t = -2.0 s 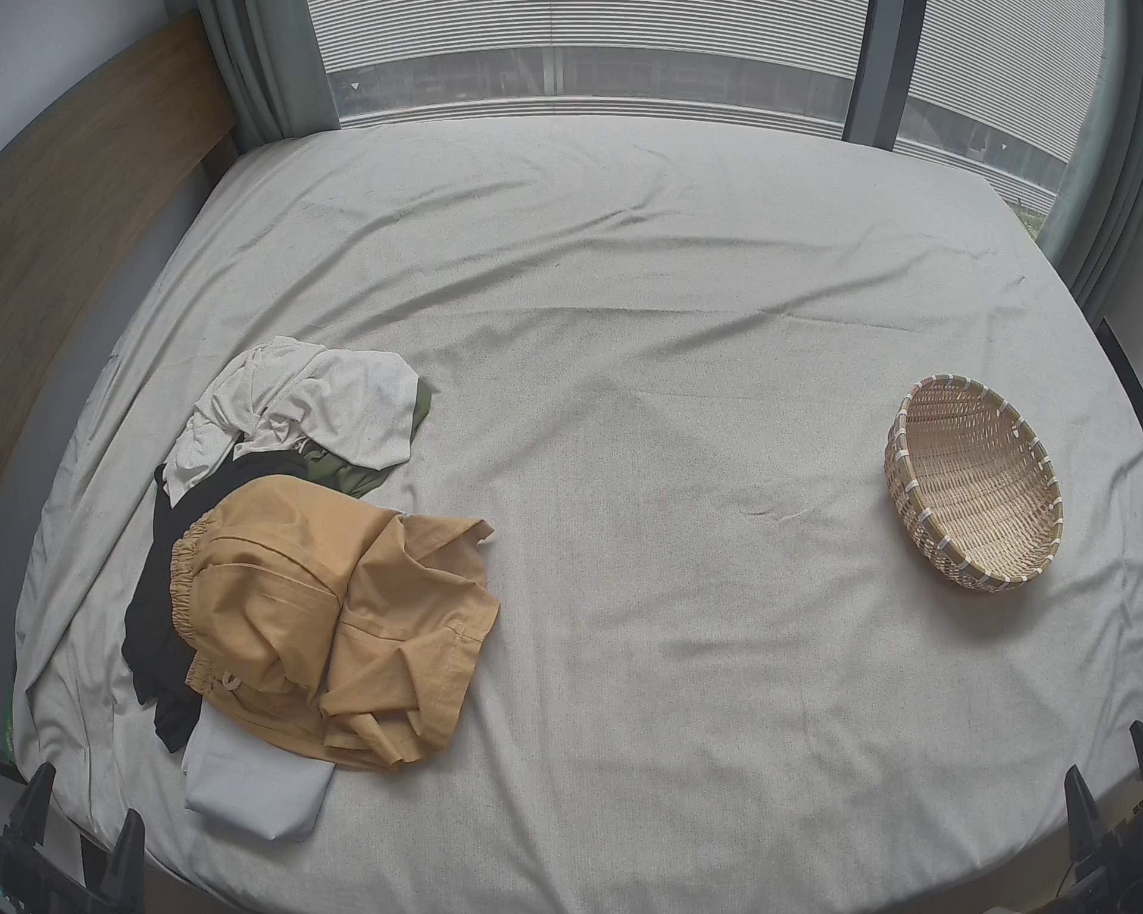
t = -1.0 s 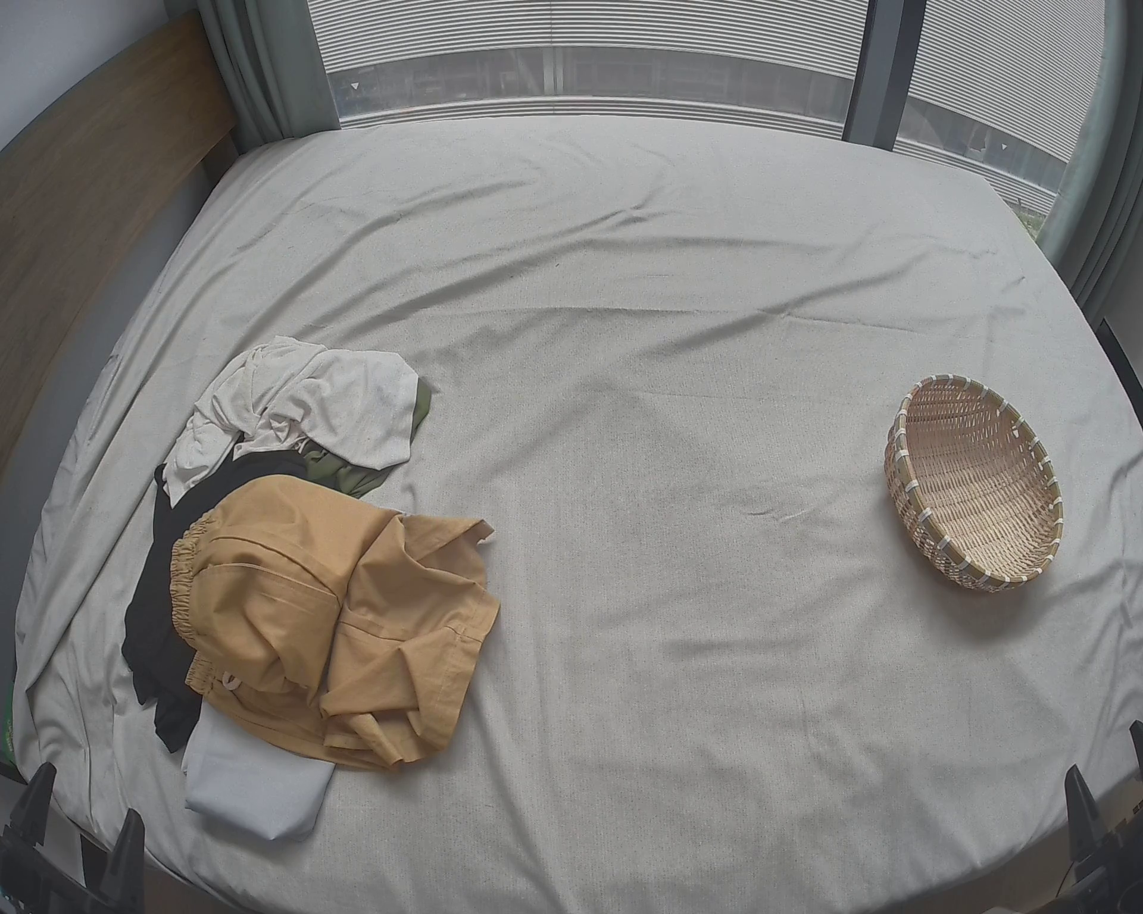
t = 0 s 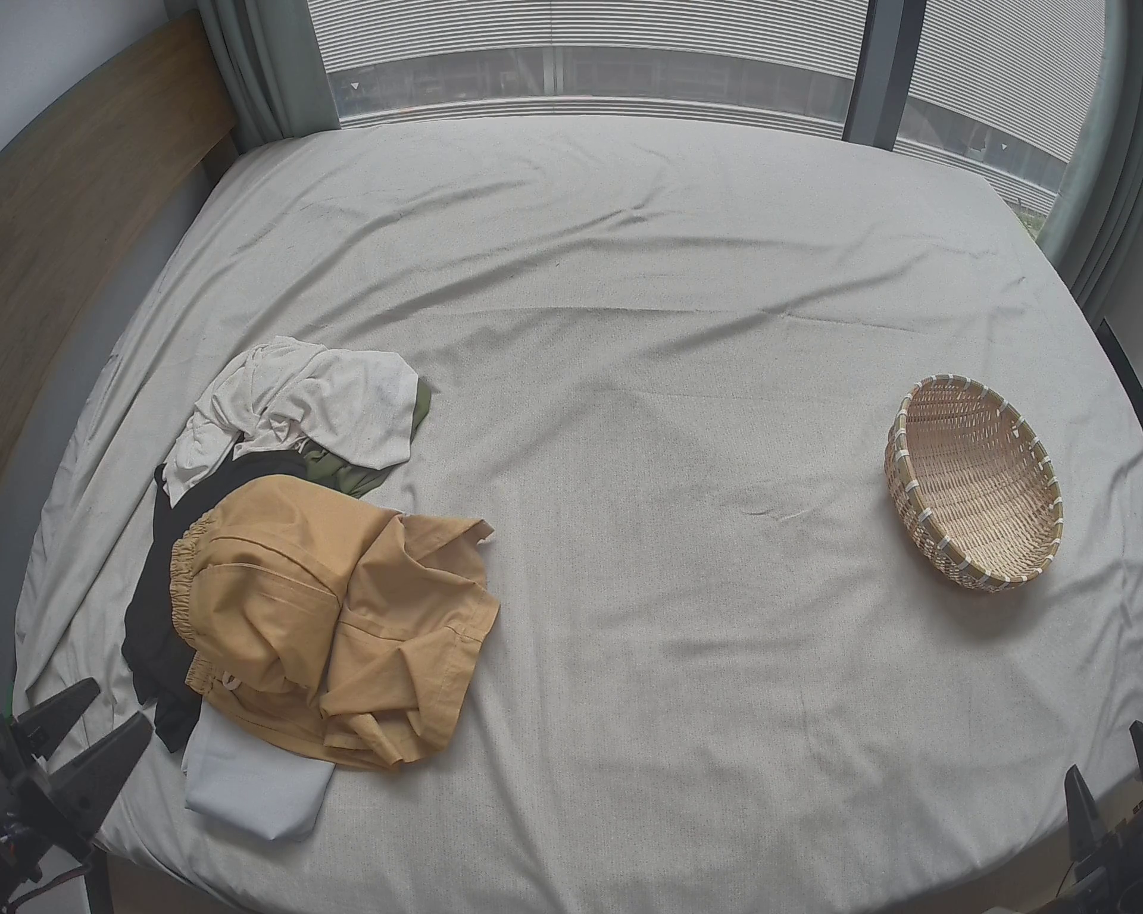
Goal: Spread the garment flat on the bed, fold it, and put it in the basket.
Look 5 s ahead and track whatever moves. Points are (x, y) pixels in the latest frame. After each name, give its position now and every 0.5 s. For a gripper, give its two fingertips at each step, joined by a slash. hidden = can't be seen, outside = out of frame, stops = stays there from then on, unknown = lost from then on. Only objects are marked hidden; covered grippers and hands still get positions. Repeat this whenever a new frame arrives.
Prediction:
robot's left gripper: (101, 680)/(148, 714) (213, 681)/(276, 689) (270, 703)/(343, 703) (312, 730)/(387, 728) (331, 763)/(406, 760) (346, 758)/(421, 754) (359, 742)/(430, 733) (357, 742)/(428, 731) (367, 716)/(423, 706) (412, 723)/(417, 722) (466, 703)/(471, 702)

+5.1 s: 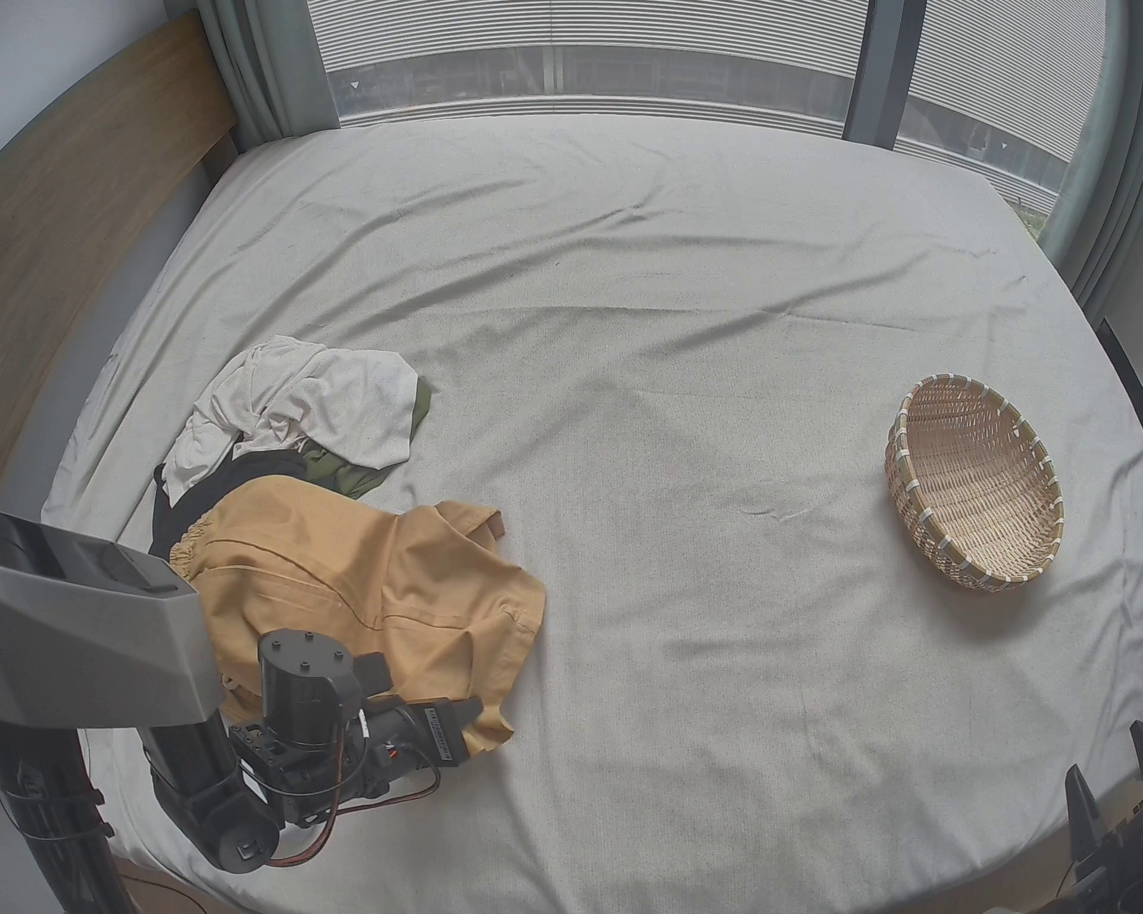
tan shorts: (354, 618) (384, 619) (425, 623) (465, 628) (507, 636) (555, 649) (581, 663) (598, 673) (602, 678) (606, 683) (609, 685)
robot's left gripper: (478, 700)/(483, 700) (540, 688)/(545, 688) (611, 688)/(616, 688) (654, 680)/(659, 680) (702, 684)/(708, 684) (761, 682)/(767, 683) (794, 704)/(800, 704) (808, 710)/(814, 710) (813, 714)/(819, 715) (770, 730)/(861, 741) (729, 760)/(828, 774)

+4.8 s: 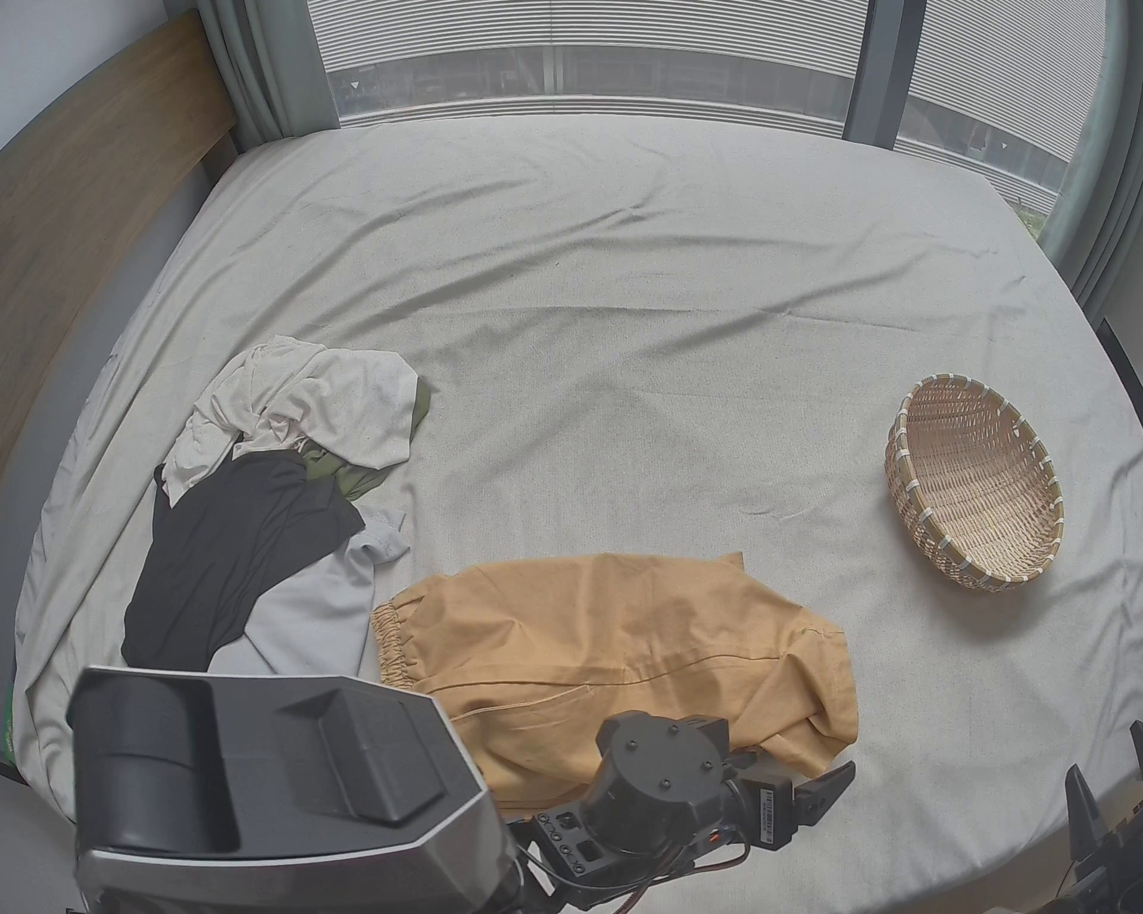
robot's left gripper: (754, 754)/(848, 766) (678, 742)/(784, 755) (497, 697)/(593, 698) (401, 676)/(482, 665) (371, 691)/(448, 682) (368, 723)/(446, 716) (391, 709)/(467, 700) (411, 707)/(488, 701) (430, 704)/(507, 696) (449, 721)/(525, 716) (447, 672)/(514, 652)

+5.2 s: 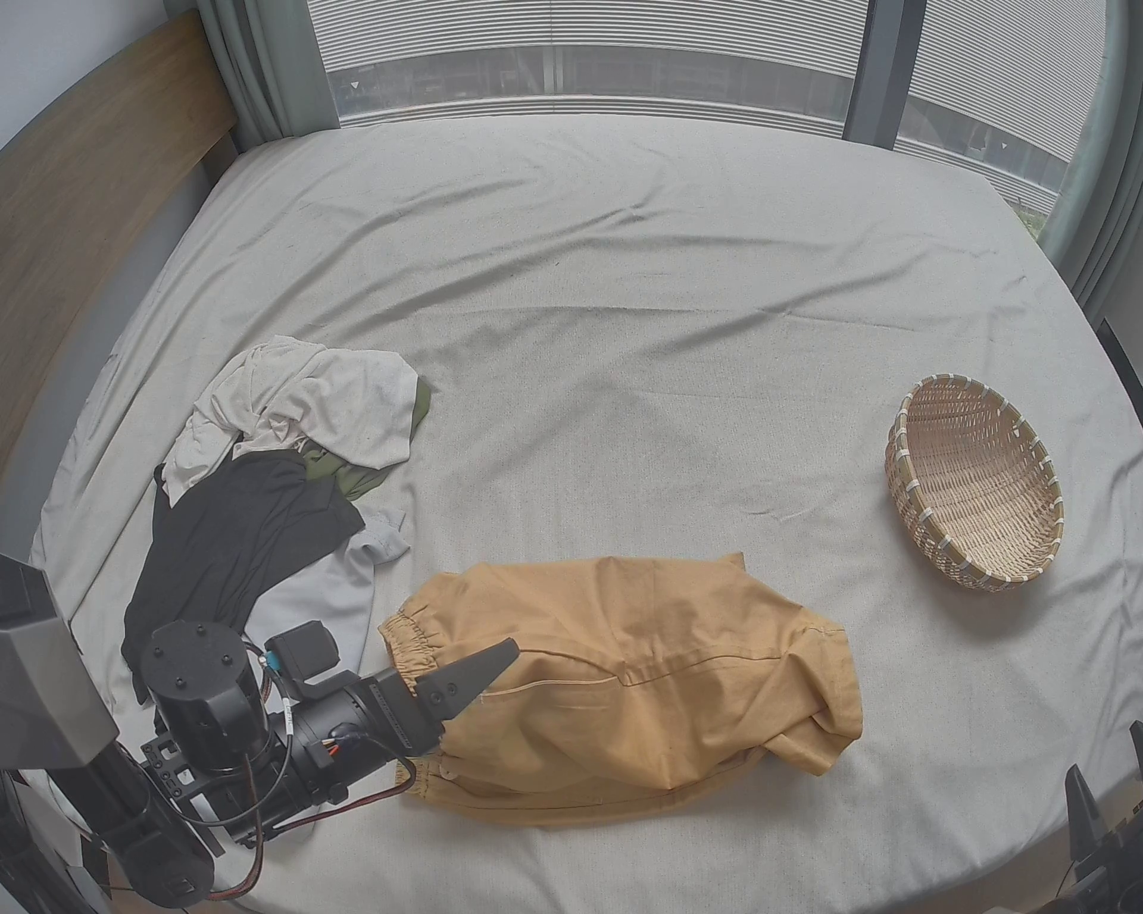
robot's left gripper: (446, 668)/(513, 649) (478, 667)/(481, 666) (464, 642)/(468, 641) (428, 600)/(431, 600) (406, 583)/(409, 583) (394, 577)/(397, 577) (395, 579)/(398, 579) stops
robot's right gripper: (1078, 761)/(1137, 721) (1078, 762)/(1137, 721) (1078, 762)/(1137, 720) (1078, 761)/(1138, 719) (1132, 689)/outside (1022, 667)/(1055, 642) (914, 652)/(952, 639) (869, 638)/(907, 630) (855, 641)/(895, 642) (849, 633)/(884, 655) (823, 637)/(858, 663)

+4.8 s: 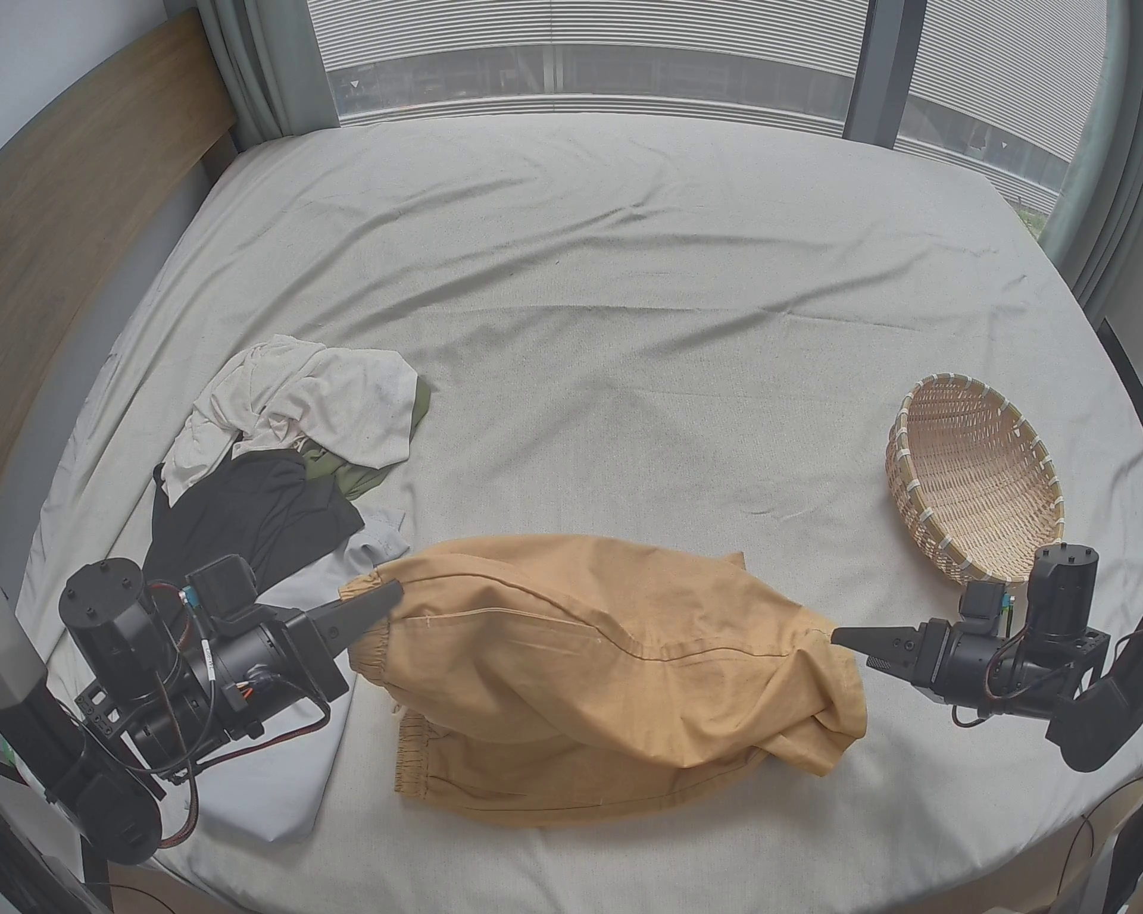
robot's left gripper: (394, 587)/(397, 587) (395, 588)/(398, 588) (394, 583)/(397, 583) (385, 549)/(388, 549) (379, 540)/(382, 540) (382, 545)/(385, 545) (383, 545)/(386, 545) (386, 546)/(389, 546) (384, 540)/(387, 540) (381, 533)/(385, 533) (375, 510)/(378, 509)
robot's right gripper: (835, 630)/(869, 654) (815, 634)/(844, 654) (846, 626)/(848, 627) (865, 648)/(866, 648) (845, 700)/(849, 701) (827, 664)/(854, 667) (801, 659)/(829, 659) (819, 617)/(839, 617) (791, 631)/(814, 631) (778, 622)/(787, 623) (815, 602)/(816, 602)

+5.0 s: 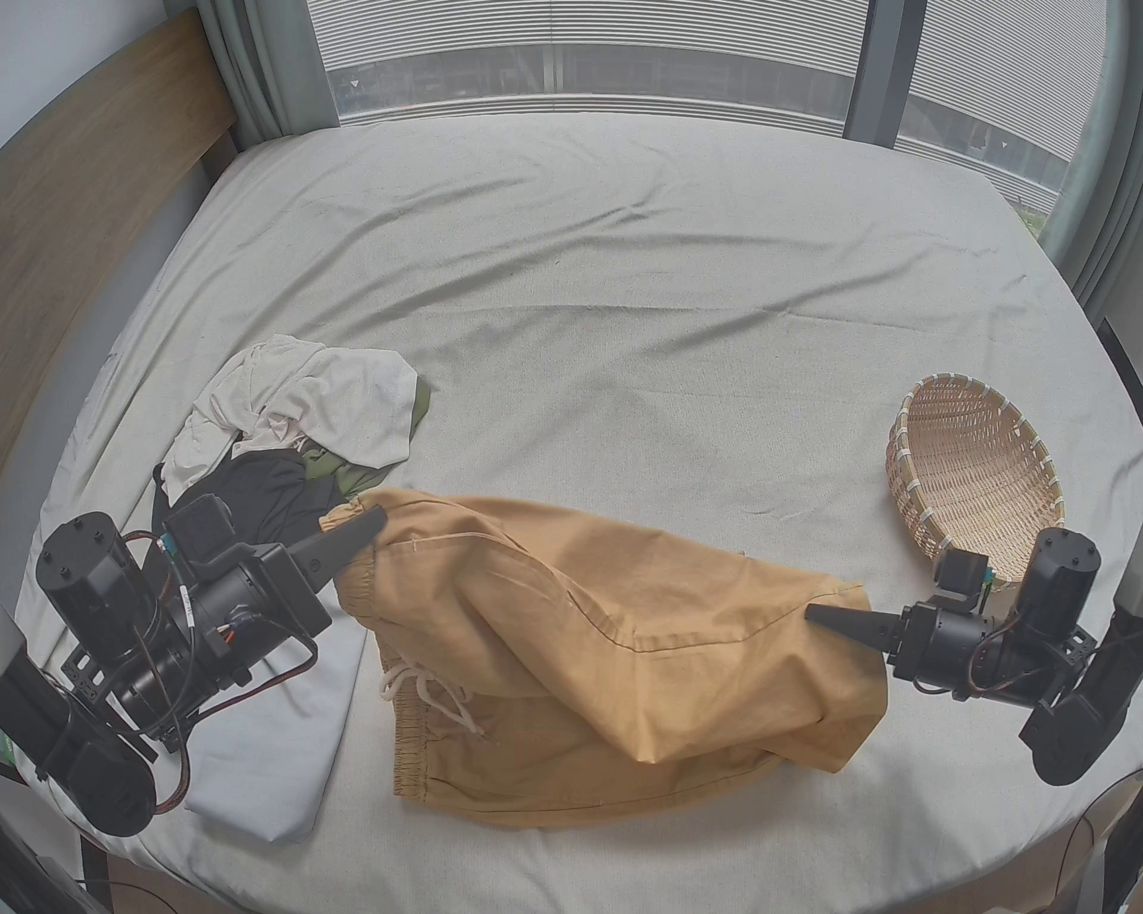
tan shorts: (589, 659) (582, 652) (575, 647) (570, 645) (568, 643) (574, 637) (595, 625) (621, 611) (627, 594) (627, 584) (624, 567)
robot's left gripper: (375, 510)/(378, 509) (358, 469)/(361, 468) (355, 464)/(358, 462) (354, 461)/(356, 460) (359, 465)/(361, 464) (360, 465)/(363, 464) (371, 464)/(373, 464) (359, 472)/(362, 471) (336, 468)/(338, 468) (324, 460)/(326, 460) (313, 441)/(315, 440)
robot's right gripper: (815, 602)/(816, 602) (840, 635)/(841, 635) (808, 631)/(823, 626) (771, 601)/(793, 603) (774, 590)/(777, 591) (798, 565)/(798, 565) (860, 543)/(860, 542) (909, 474)/(909, 474) (945, 435)/(944, 435) (960, 420)/(959, 420) (969, 410)/(969, 411)

